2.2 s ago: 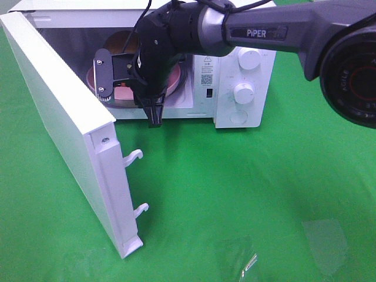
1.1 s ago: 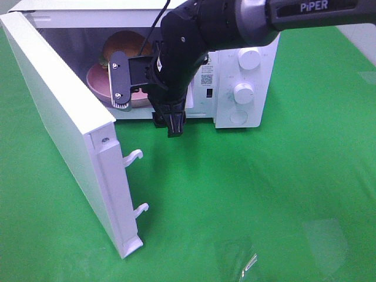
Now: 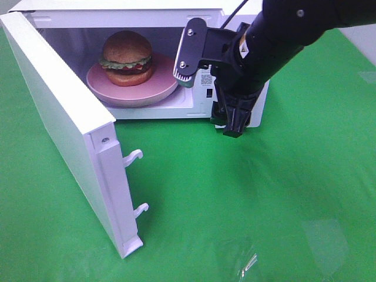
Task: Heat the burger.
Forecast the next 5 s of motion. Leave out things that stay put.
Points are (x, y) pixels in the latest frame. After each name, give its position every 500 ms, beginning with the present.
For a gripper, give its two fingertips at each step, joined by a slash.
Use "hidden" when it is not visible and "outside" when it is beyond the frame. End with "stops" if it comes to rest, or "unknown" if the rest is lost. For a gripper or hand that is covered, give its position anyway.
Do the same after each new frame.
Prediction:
right gripper: (216, 116)/(224, 54) (243, 110)/(269, 68) (323, 109)/(332, 79) outside outside outside outside outside outside outside outside

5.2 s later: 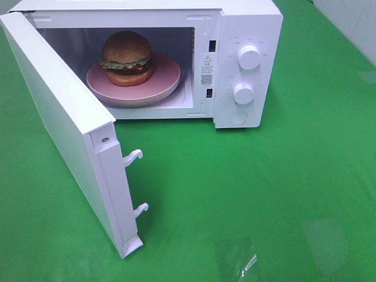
white microwave door: (69, 122) (69, 122) (69, 122) (69, 122) (69, 122) (69, 122) (77, 119) (95, 108) (110, 96) (116, 88) (118, 80)
left gripper: outside outside outside outside outside (8, 95)/(10, 101) (44, 101)/(46, 106) (59, 96)/(61, 100) (78, 89)/(80, 93) (112, 82)/(115, 87) (142, 71)/(145, 75)

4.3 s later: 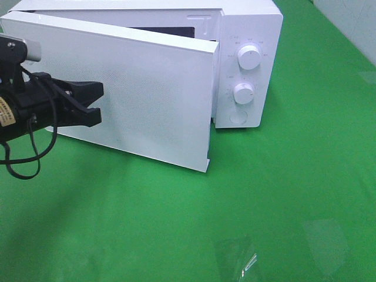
white microwave door: (115, 90) (117, 83) (119, 76) (119, 74) stops
left gripper: (100, 86)/(103, 91) (130, 75)/(133, 80) (160, 64)/(163, 69) (172, 60)/(174, 64) (179, 57)/(182, 61) (209, 114)/(213, 117) (143, 123)/(147, 126) (70, 122)/(75, 124) outside outside outside

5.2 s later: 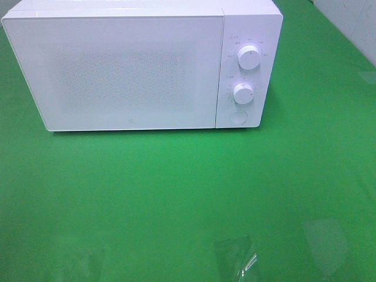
right gripper: outside outside outside outside outside outside outside (358, 34)/(372, 28) (337, 53)/(364, 47) (324, 76)/(358, 74) (285, 95)/(325, 95)

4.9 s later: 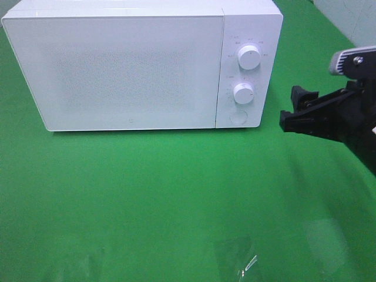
right gripper: (294, 93)/(334, 93) (259, 99)/(301, 99) (240, 95)/(282, 95) (229, 94)/(270, 94) (223, 94)/(263, 94) (222, 95)/(262, 95) (228, 94)/(258, 94) (233, 93)/(253, 93) (237, 89)/(250, 98) (243, 85)/(243, 103) (242, 85)/(238, 107)

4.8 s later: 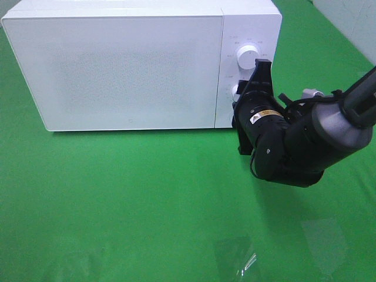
right gripper: (245, 85)/(241, 103) (237, 85)/(234, 112) (225, 83)/(226, 120) (212, 95)/(218, 119) (204, 115)/(214, 115) (206, 134)/(218, 115) (260, 146)/(266, 128) (317, 154)/(314, 142) outside outside outside

